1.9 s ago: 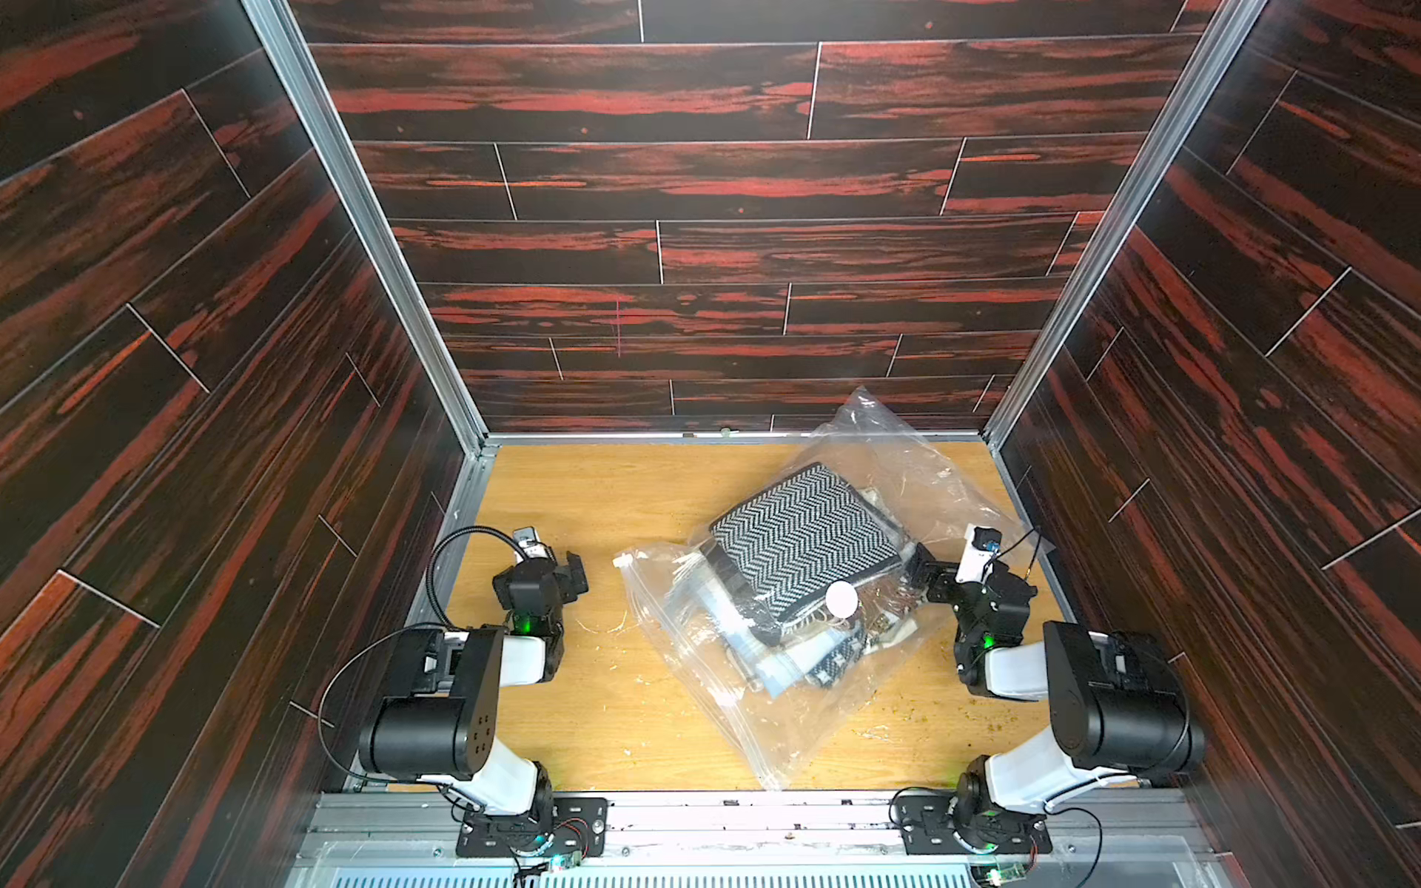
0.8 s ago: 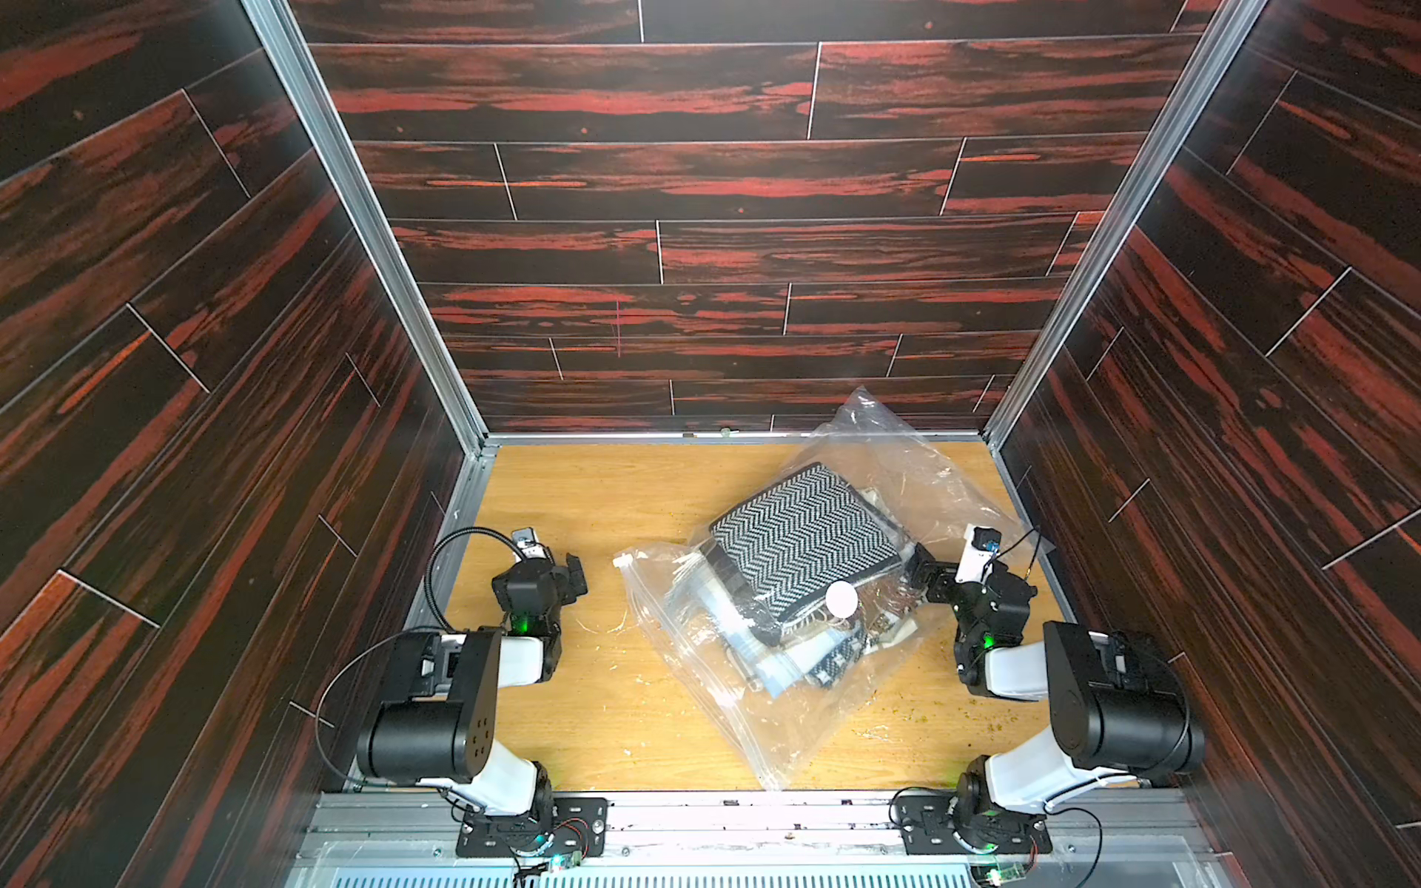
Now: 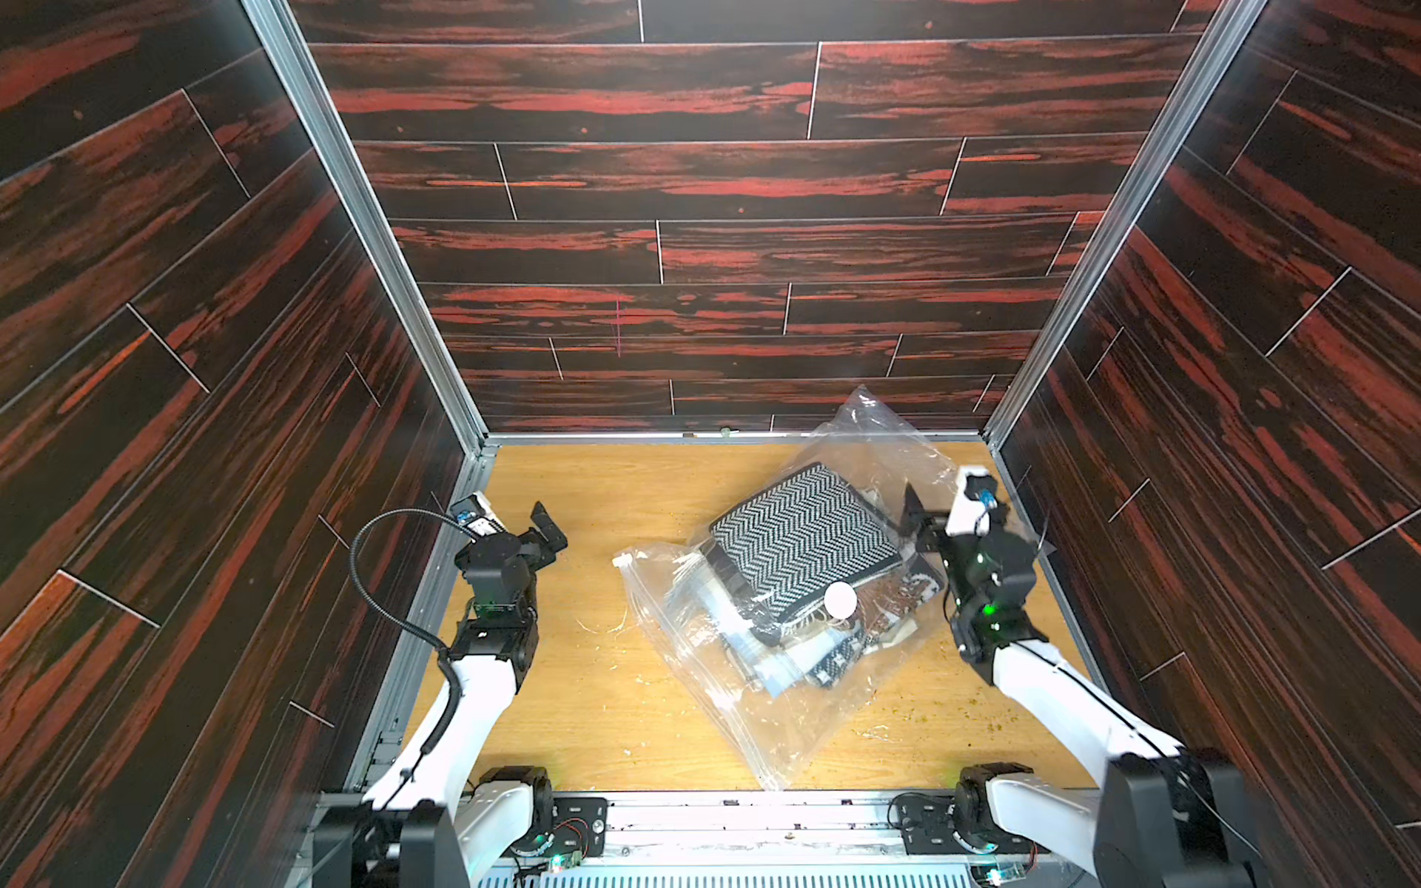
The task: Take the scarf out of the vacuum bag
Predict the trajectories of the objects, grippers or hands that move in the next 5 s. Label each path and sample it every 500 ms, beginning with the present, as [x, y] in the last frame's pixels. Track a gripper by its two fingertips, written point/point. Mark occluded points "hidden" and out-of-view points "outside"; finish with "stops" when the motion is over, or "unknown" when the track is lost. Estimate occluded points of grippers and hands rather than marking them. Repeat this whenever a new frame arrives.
clear plastic vacuum bag: [826, 579] [826, 579] [826, 579] [826, 579] [826, 579] [826, 573] [826, 562] [830, 555] [835, 552] stops
robot's left gripper: [485, 534]/[538, 507] [538, 532]/[587, 511] [576, 575]/[622, 555] [573, 607]/[613, 576] [568, 612]/[601, 575] [576, 611]/[607, 575] [603, 592]/[624, 569] [655, 590]/[676, 576] [695, 577]/[714, 564] [720, 584]/[740, 574] [738, 573]/[762, 562]
robot's right gripper: [905, 487]/[966, 485] [796, 462]/[852, 442] [723, 623]/[768, 583] [687, 692]/[729, 641] [697, 690]/[729, 652] [721, 644]/[729, 635] [712, 579]/[713, 578] [704, 543]/[705, 542] [713, 547]/[714, 546] [722, 532]/[724, 532] [728, 535]/[730, 534]

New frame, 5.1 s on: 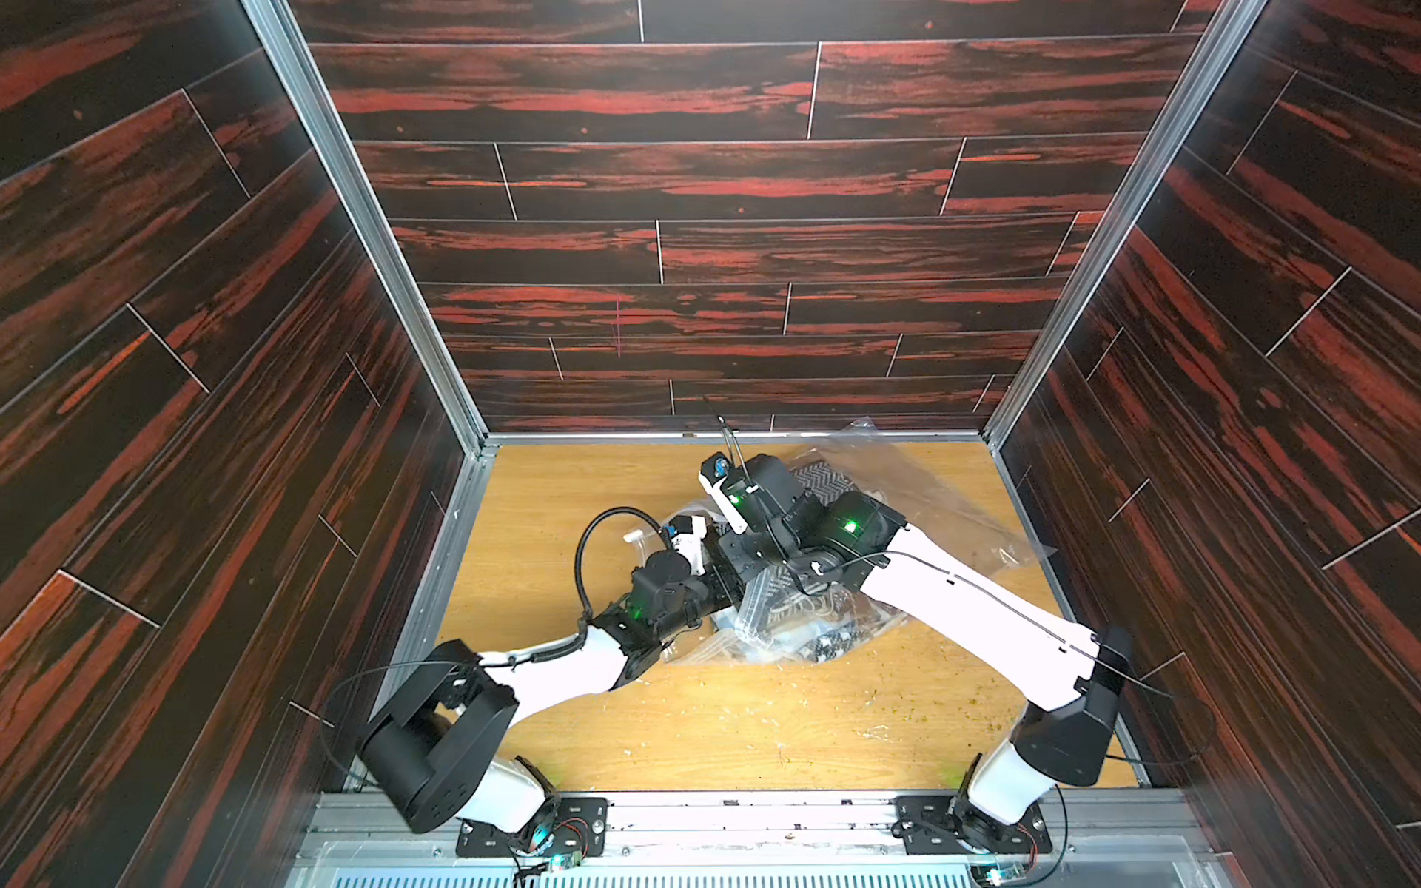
black and white zigzag scarf: [808, 539] [808, 539] [808, 539] [805, 540] [781, 550] [732, 579] [681, 599] [631, 619] [585, 628] [556, 591] [561, 548]
robot's left gripper: [741, 570]/[764, 559] [731, 567]/[752, 553] [749, 555]/[766, 543] [756, 538]/[758, 537] [741, 534]/[742, 533] [687, 568]/[688, 567] [630, 604]/[633, 603] [566, 610]/[569, 610] [525, 604]/[528, 603] [512, 552]/[515, 551] [533, 512]/[535, 511]
robot's right gripper: [730, 535]/[732, 533] [733, 538]/[734, 537] [734, 540]/[735, 539] [736, 534]/[737, 533] [742, 523]/[744, 522] [734, 540]/[736, 539] [719, 587]/[720, 585] [716, 588]/[717, 587] [729, 577]/[731, 576] [746, 565]/[747, 564] [759, 554]/[760, 554]

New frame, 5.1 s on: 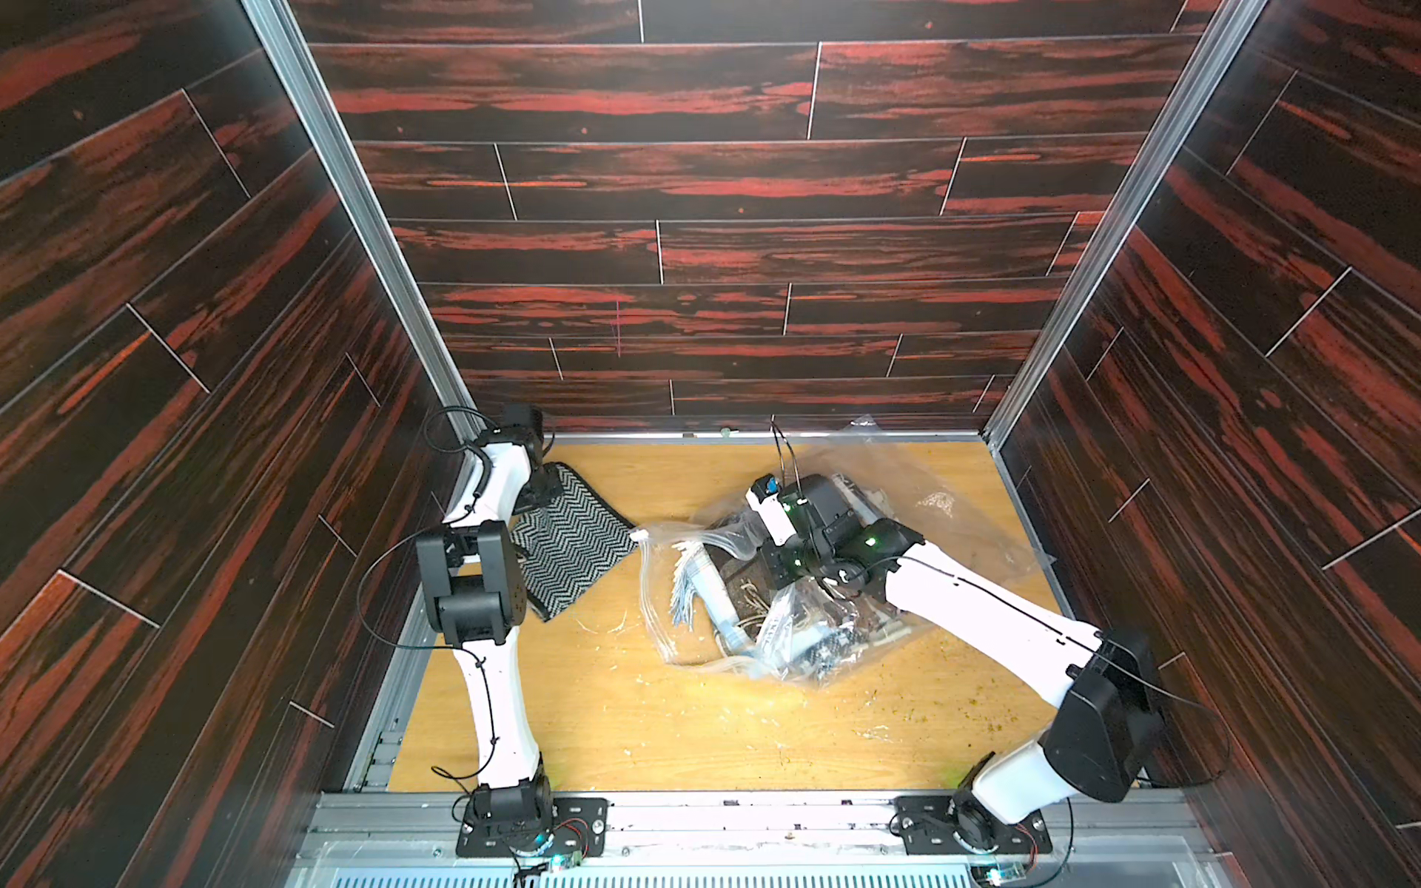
brown plaid scarf: [813, 557] [813, 557] [813, 557] [813, 557] [813, 557] [813, 557] [813, 557] [813, 557] [812, 557] [801, 561] [768, 573]
robot's left gripper: [536, 506]/[539, 505] [523, 501]/[525, 499] [505, 534]/[541, 505] [537, 568]/[578, 532] [617, 587]/[649, 558] [696, 586]/[725, 566] [719, 580]/[743, 562] [729, 581]/[752, 564] [746, 562]/[749, 560] [739, 563]/[741, 563] [705, 580]/[708, 579]

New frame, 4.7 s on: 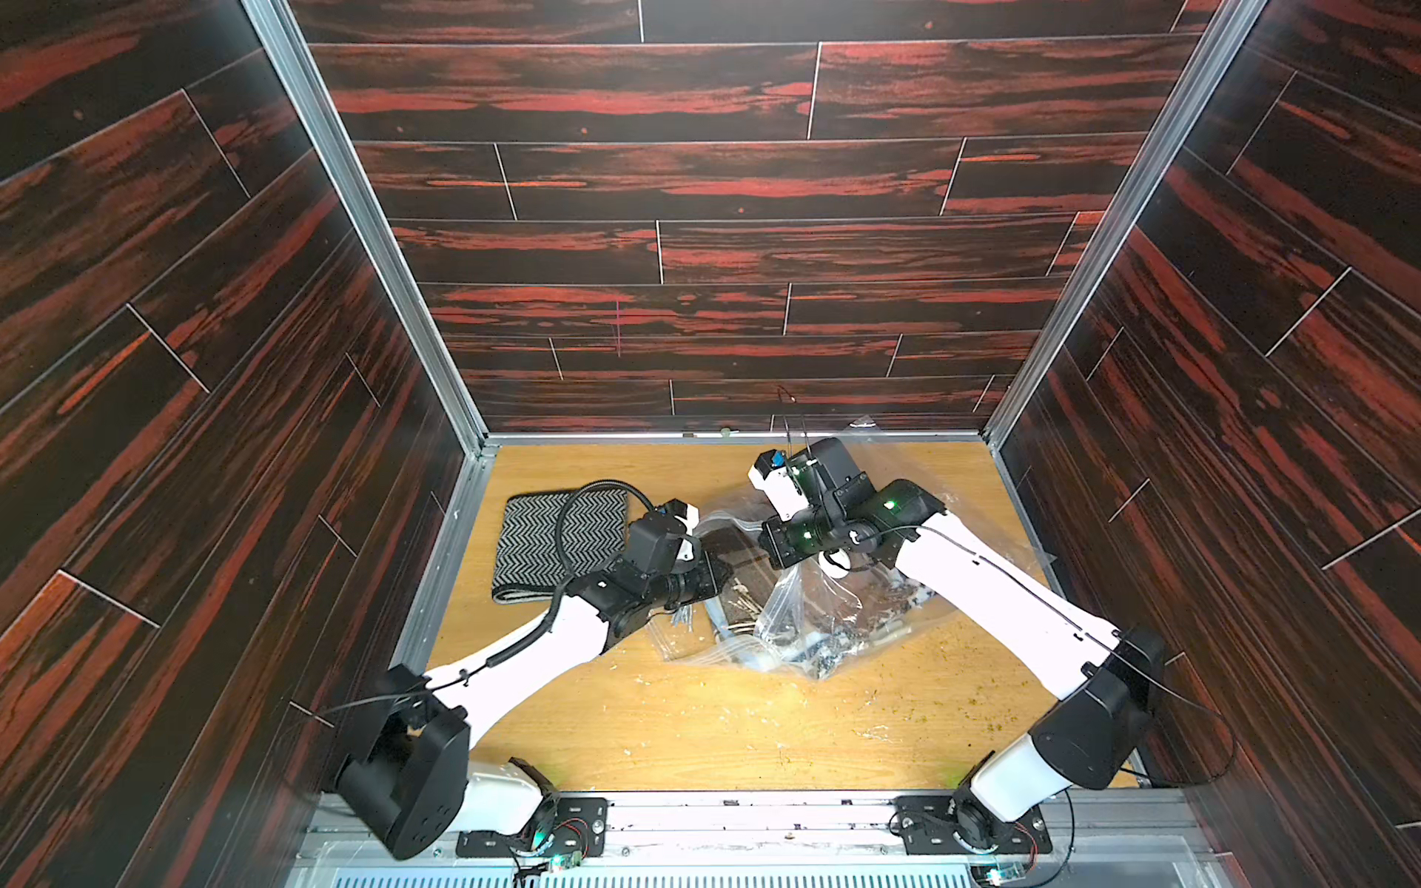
brown plaid scarf: [793, 564] [747, 581] [692, 598] [650, 603] [623, 597] [588, 592] [575, 582] [584, 553] [590, 529] [580, 538] [573, 544]
robot's left gripper: [729, 571]/[731, 570] [677, 591]/[680, 590] [617, 593]/[620, 592] [582, 588]/[586, 587] [561, 566]/[564, 565] [528, 554]/[531, 553] [534, 537]/[536, 536] [561, 508]/[564, 506] [552, 468]/[554, 466] [514, 511]/[529, 496] [485, 528]/[526, 494]
robot's right gripper: [759, 543]/[761, 543] [758, 546]/[760, 546] [762, 553]/[764, 553] [784, 544]/[785, 544] [804, 533]/[805, 532] [826, 526]/[827, 526] [844, 523]/[846, 522] [864, 523]/[866, 523] [864, 523]/[865, 523] stops

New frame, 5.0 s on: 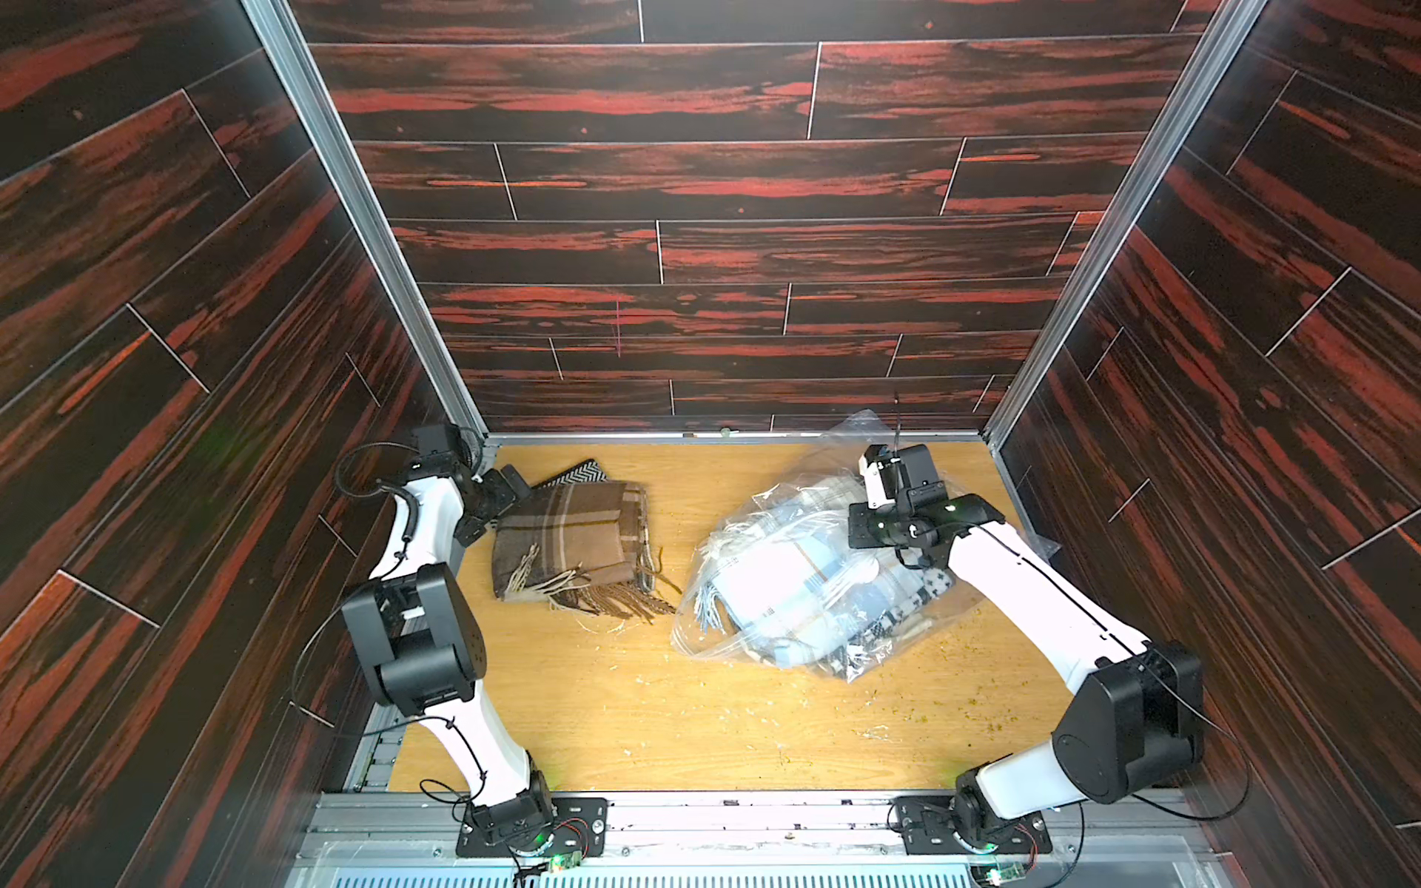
robot's left gripper: [485, 528]/[527, 495] [523, 562]/[561, 525] [596, 589]/[635, 561] [672, 598]/[709, 579] [711, 612]/[746, 593] [722, 610]/[752, 591] [724, 599]/[749, 587] [730, 596]/[746, 589] [725, 600]/[748, 590] [729, 602]/[749, 594] [737, 593]/[740, 592]
robot's right gripper: [855, 525]/[856, 525] [781, 528]/[782, 527] [756, 549]/[758, 548] [752, 554]/[753, 554] stops

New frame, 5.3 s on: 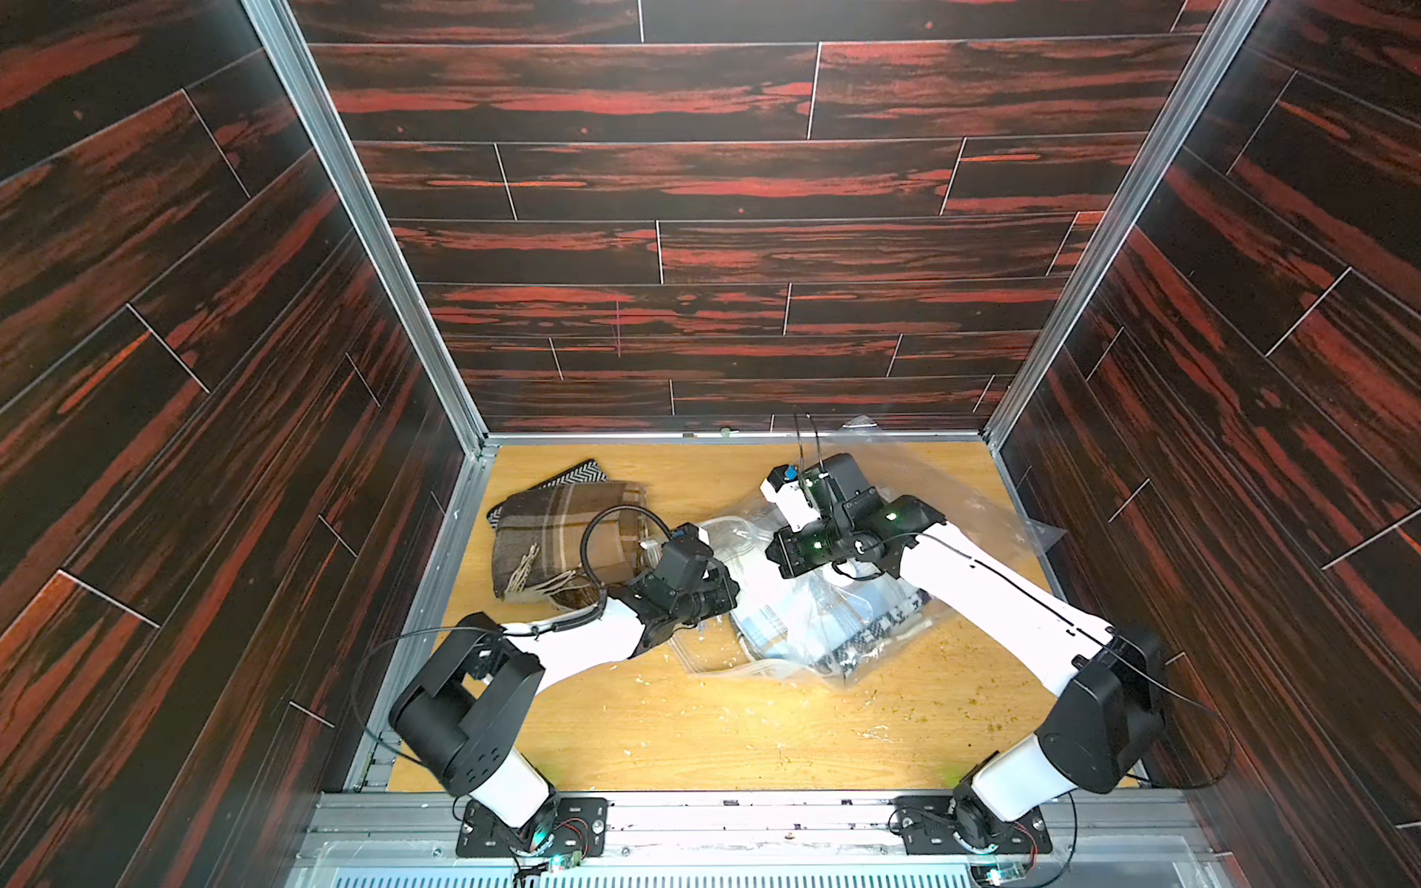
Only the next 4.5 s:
light blue plaid scarf: [804, 582] [802, 584] [799, 584] [798, 573] [786, 572] [758, 568] [696, 565] [624, 556] [615, 542] [608, 535]
robot's left gripper: [733, 588]/[736, 587] [727, 586]/[730, 585] [724, 576]/[727, 575] [722, 538]/[725, 538] [699, 538]/[703, 537] [678, 522]/[681, 522] [613, 515]/[617, 515] [563, 494]/[567, 494] [545, 472]/[549, 472] [526, 477]/[530, 476]
robot's right gripper: [766, 555]/[768, 555] [769, 553]/[770, 552] [768, 545]/[769, 544] [777, 517]/[778, 517] [775, 523]/[776, 523] [775, 522]/[776, 522] [783, 528]/[784, 527] [794, 530]/[796, 529] [816, 527]/[817, 526] [847, 520]/[848, 520]

